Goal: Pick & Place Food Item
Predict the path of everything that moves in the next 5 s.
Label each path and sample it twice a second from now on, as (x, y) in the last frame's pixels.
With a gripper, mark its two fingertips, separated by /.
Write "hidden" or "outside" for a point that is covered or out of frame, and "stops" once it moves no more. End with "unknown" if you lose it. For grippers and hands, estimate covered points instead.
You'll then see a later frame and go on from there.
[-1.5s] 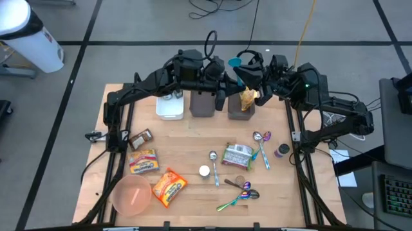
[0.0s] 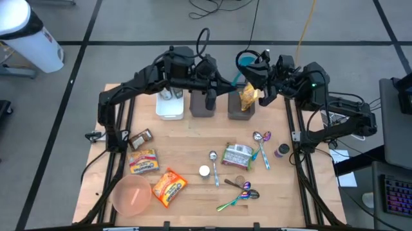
teal plastic spoon: (243, 67) (245, 66) (247, 65) (246, 66) (245, 63) (243, 54) (244, 57) (248, 74) (247, 75) (246, 77) (242, 83)
robot's left gripper: (235, 84)/(235, 85) (228, 77)/(228, 77) (223, 72)/(223, 72) (221, 73)/(221, 73) (221, 73)/(221, 74) (219, 67)/(219, 67) (226, 80)/(226, 81) (227, 88)/(227, 88) (227, 88)/(227, 89) (227, 88)/(227, 90) (225, 85)/(227, 90)
robot's right gripper: (240, 68)/(240, 67) (242, 68)/(242, 67) (240, 69)/(240, 69) (239, 70)/(239, 70) (242, 71)/(242, 68) (260, 69)/(259, 59) (258, 70)/(260, 62) (267, 66)/(269, 59) (258, 73)/(260, 66) (260, 70)/(260, 69) (258, 71)/(258, 71)

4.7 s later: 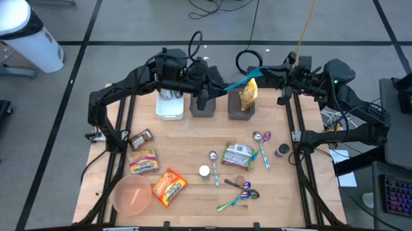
teal plastic spoon: (246, 78) (237, 87) (226, 94) (224, 95) (224, 94) (221, 92) (215, 93) (205, 93) (202, 91) (204, 92) (207, 94)
robot's left gripper: (227, 89)/(227, 92) (224, 83)/(227, 90) (223, 95)/(225, 101) (223, 97)/(224, 100) (223, 97)/(223, 97) (218, 90)/(218, 90) (216, 99)/(216, 99) (204, 99)/(204, 99) (202, 95)/(202, 95) (205, 96)/(205, 96) (205, 98)/(205, 98)
robot's right gripper: (260, 70)/(260, 69) (252, 76)/(252, 76) (237, 82)/(237, 82) (236, 82)/(236, 82) (237, 82)/(237, 81) (254, 75)/(255, 68) (256, 78)/(258, 71) (246, 78)/(248, 72) (242, 80)/(244, 77) (245, 75)/(247, 72) (246, 77)/(247, 74)

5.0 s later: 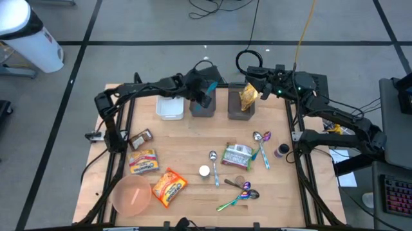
robot's left gripper: (205, 98)/(205, 98) (201, 99)/(201, 99) (200, 99)/(201, 100) (200, 102)/(200, 102) (200, 103)/(201, 103) (200, 103)/(201, 103) (202, 98)/(204, 99) (197, 83)/(198, 84) (168, 97)/(169, 99) (175, 127)/(175, 129) (194, 140)/(192, 142)
robot's right gripper: (246, 77)/(247, 74) (246, 77)/(247, 74) (246, 77)/(247, 74) (246, 77)/(247, 74) (246, 77)/(246, 74) (245, 77)/(246, 74) (245, 78)/(246, 75) (245, 78)/(246, 75) (244, 87)/(244, 85) (247, 94)/(246, 93) (251, 102)/(248, 99)

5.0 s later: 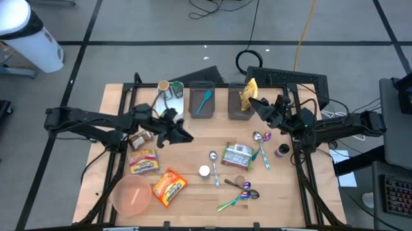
silver metal spoon: (261, 148) (261, 148) (261, 148) (261, 148) (261, 148) (261, 148) (261, 148) (263, 148) (260, 147) (246, 131) (236, 111)
robot's left gripper: (194, 140)/(192, 142) (215, 135)/(207, 142) (219, 121)/(213, 128) (217, 124)/(213, 132) (216, 127)/(211, 135) (216, 127)/(211, 135) (216, 127)/(211, 135) (216, 127)/(211, 135) (216, 128)/(211, 136) (216, 123)/(212, 130) (214, 118)/(211, 123)
robot's right gripper: (251, 102)/(248, 99) (228, 113)/(227, 106) (240, 117)/(243, 112) (255, 140)/(260, 136) (260, 146)/(266, 143) (258, 144)/(264, 142) (256, 143)/(262, 140) (258, 142)/(261, 141) (260, 144)/(260, 144) (242, 126)/(242, 126) (237, 99)/(237, 99)

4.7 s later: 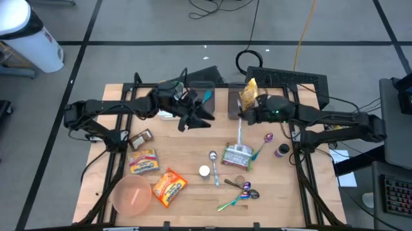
silver metal spoon: (239, 121) (234, 105) (226, 105) (218, 105) (213, 105) (212, 106) (212, 106) (210, 103) (205, 98) (194, 86) (192, 87)
robot's left gripper: (215, 120)/(210, 127) (213, 122)/(208, 126) (212, 115)/(209, 119) (215, 118)/(212, 122) (215, 115)/(215, 120) (216, 113)/(216, 115) (216, 113)/(216, 114) (216, 113)/(216, 114) (208, 105)/(208, 106) (192, 94)/(193, 95) (193, 92)/(194, 93)
robot's right gripper: (239, 115)/(239, 115) (235, 97)/(235, 97) (227, 99)/(227, 99) (220, 97)/(220, 97) (212, 99)/(212, 99) (211, 100)/(211, 99) (211, 100)/(211, 100) (212, 98)/(212, 96) (221, 86)/(220, 82) (234, 77)/(233, 71) (232, 84)/(232, 78)

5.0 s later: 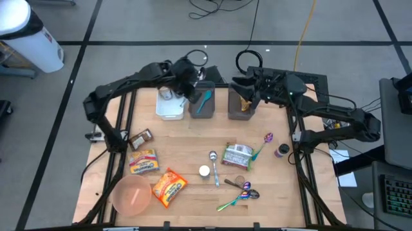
silver metal spoon: (192, 87) (196, 89) (199, 91) (201, 93) (201, 95) (202, 97) (203, 101) stops
robot's left gripper: (193, 92)/(194, 93) (198, 91)/(200, 92) (200, 96)/(201, 96) (201, 98)/(202, 98) (199, 98)/(200, 99) (199, 102)/(200, 103) (199, 107)/(200, 108) (199, 108)/(201, 108) (200, 107)/(202, 108) (199, 108)/(204, 110) (200, 100)/(206, 103)
robot's right gripper: (232, 84)/(232, 78) (249, 81)/(251, 75) (255, 82)/(257, 75) stops

